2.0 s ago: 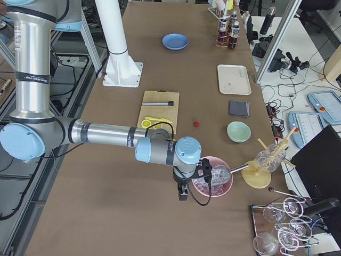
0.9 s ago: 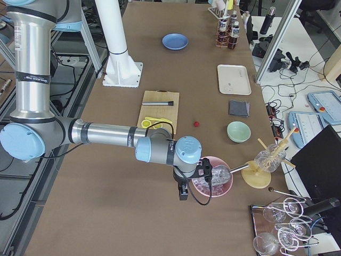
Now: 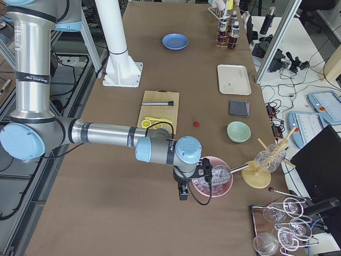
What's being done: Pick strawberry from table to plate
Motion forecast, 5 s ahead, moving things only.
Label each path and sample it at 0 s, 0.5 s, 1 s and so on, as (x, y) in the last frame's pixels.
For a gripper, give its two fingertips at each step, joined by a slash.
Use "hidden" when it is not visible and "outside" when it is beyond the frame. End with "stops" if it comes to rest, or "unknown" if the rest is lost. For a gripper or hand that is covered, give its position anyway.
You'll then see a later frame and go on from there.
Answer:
blue plate: (175, 42) (175, 42) (175, 42) (175, 42) (175, 42) (175, 42) (175, 42) (174, 43) (178, 50) (185, 60) (189, 68)
robot's left gripper: outside/(189, 3) outside/(190, 3) (193, 8)/(189, 9) (188, 21)/(185, 23) (182, 32)/(179, 34) (179, 35)/(176, 37) (178, 37)/(176, 39) (178, 39)/(177, 39) (181, 42)/(181, 42) (189, 52)/(189, 52) (192, 64)/(192, 64)

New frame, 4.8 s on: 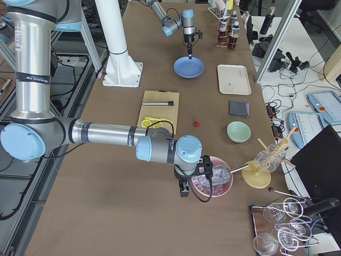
blue plate: (189, 67) (190, 71) (192, 74) stops
robot's left gripper: (190, 60)/(190, 61) (194, 66)/(194, 67) (195, 64)/(194, 66) (199, 49)/(197, 53) (204, 22)/(200, 26) (200, 2)/(198, 6) outside/(196, 2) outside/(194, 2) outside/(194, 2) outside/(193, 2) outside/(190, 3)
robot's right gripper: (180, 172)/(183, 192) (182, 170)/(184, 190) (185, 157)/(189, 176) (192, 136)/(193, 151) (198, 119)/(198, 131) (200, 110)/(199, 122) (199, 114)/(198, 125) (198, 120)/(197, 129) (197, 120)/(197, 127) (198, 113)/(197, 117) (200, 94)/(198, 97)

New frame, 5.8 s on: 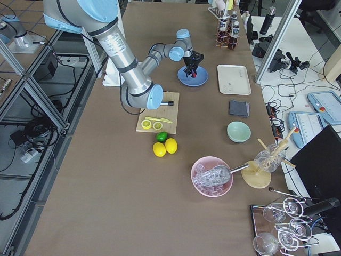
robot's right gripper: (195, 75)/(193, 78) (191, 75)/(189, 77) (191, 75)/(188, 78) (195, 71)/(188, 78) (199, 74)/(193, 83) (205, 90)/(201, 100) (202, 122)/(202, 134) (192, 150)/(196, 165) (177, 166)/(179, 184) (171, 172)/(172, 191) (171, 172)/(172, 191)

